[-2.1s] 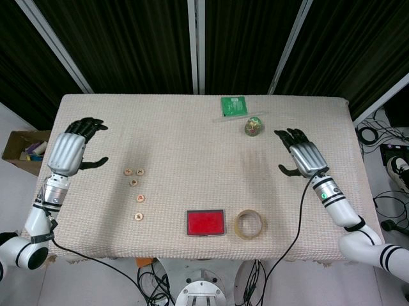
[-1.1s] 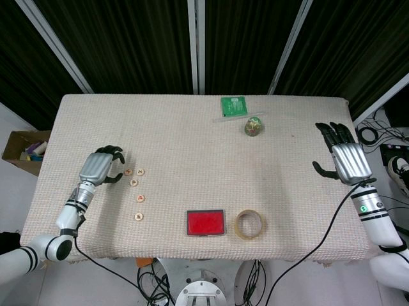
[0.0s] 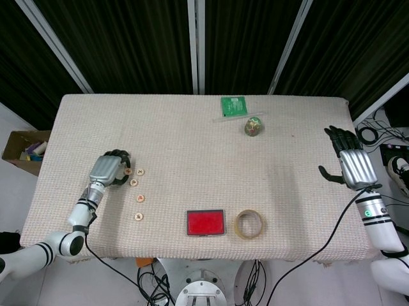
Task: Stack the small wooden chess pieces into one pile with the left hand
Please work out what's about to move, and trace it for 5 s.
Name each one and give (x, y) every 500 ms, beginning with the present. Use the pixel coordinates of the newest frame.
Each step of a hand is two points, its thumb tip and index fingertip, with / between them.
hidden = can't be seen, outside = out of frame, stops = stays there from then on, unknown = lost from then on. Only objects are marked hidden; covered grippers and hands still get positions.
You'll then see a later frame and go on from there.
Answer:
round wooden chess piece: (128, 171) (139, 168) (139, 170) stops
left robot hand: (128, 176)/(129, 168) (138, 172)/(141, 164) (139, 174)/(141, 166) (140, 175)/(142, 167) (139, 176)/(141, 167) (137, 176)/(139, 164) (133, 177)/(136, 162) (134, 190)/(137, 177) (134, 187)/(136, 176) stops
right robot hand: (320, 166)/(325, 129) (323, 166)/(330, 129) (327, 167)/(335, 129) (328, 168)/(336, 131) (329, 169)/(338, 132) (331, 169)/(339, 132) (331, 169)/(341, 131) (331, 170)/(340, 132) (332, 170)/(342, 133) (334, 171)/(344, 133) (334, 171)/(345, 134)

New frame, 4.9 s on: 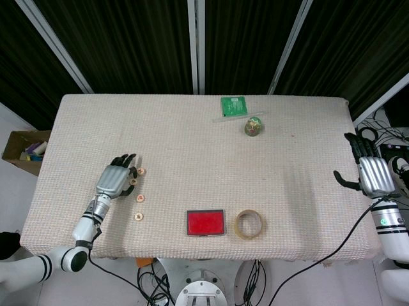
round wooden chess piece: (134, 182) (132, 178) (137, 168) (138, 170) stops
left robot hand: (133, 186)/(135, 178) (131, 182)/(134, 173) (136, 172)/(138, 164) (137, 173)/(139, 165) (138, 174)/(140, 166) (139, 174)/(141, 165) (138, 177)/(140, 165) (126, 188)/(128, 176) (135, 200)/(139, 190) (141, 202)/(144, 193) (141, 202)/(144, 194)
right robot hand: (334, 171)/(345, 134) (336, 171)/(346, 134) (337, 171)/(348, 133) (338, 170)/(349, 133) (338, 171)/(350, 134) (339, 171)/(351, 135) (340, 171)/(352, 135) (341, 172)/(352, 134) (343, 172)/(355, 134) stops

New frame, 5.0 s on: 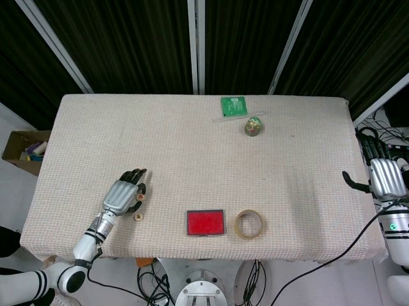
round wooden chess piece: (141, 198) (136, 181) (138, 168) stops
left robot hand: (141, 202)/(144, 194) (136, 185)/(139, 177) (138, 172)/(140, 164) (139, 172)/(141, 164) (138, 173)/(140, 165) (139, 173)/(141, 165) (139, 174)/(142, 165) (133, 179)/(137, 165) (114, 199)/(117, 187) (132, 218)/(136, 206) (135, 221)/(139, 211)
right robot hand: (343, 172)/(356, 134) (344, 171)/(357, 133) (347, 171)/(358, 133) (347, 172)/(358, 133) (348, 172)/(358, 133) (348, 172)/(360, 133) (349, 172)/(362, 133) (349, 172)/(363, 133) (349, 172)/(362, 133) (350, 173)/(364, 134) (352, 174)/(366, 136)

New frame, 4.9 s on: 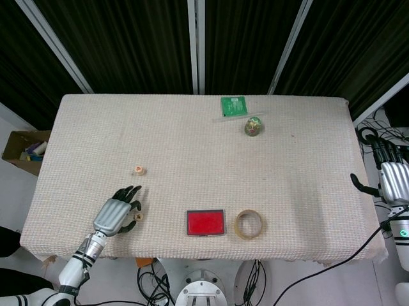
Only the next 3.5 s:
round wooden chess piece: (139, 217) (139, 217) (136, 196) (135, 174) (137, 168) stops
left robot hand: (135, 221)/(139, 210) (136, 220)/(139, 212) (133, 200)/(137, 192) (133, 178)/(136, 169) (135, 172)/(137, 163) stops

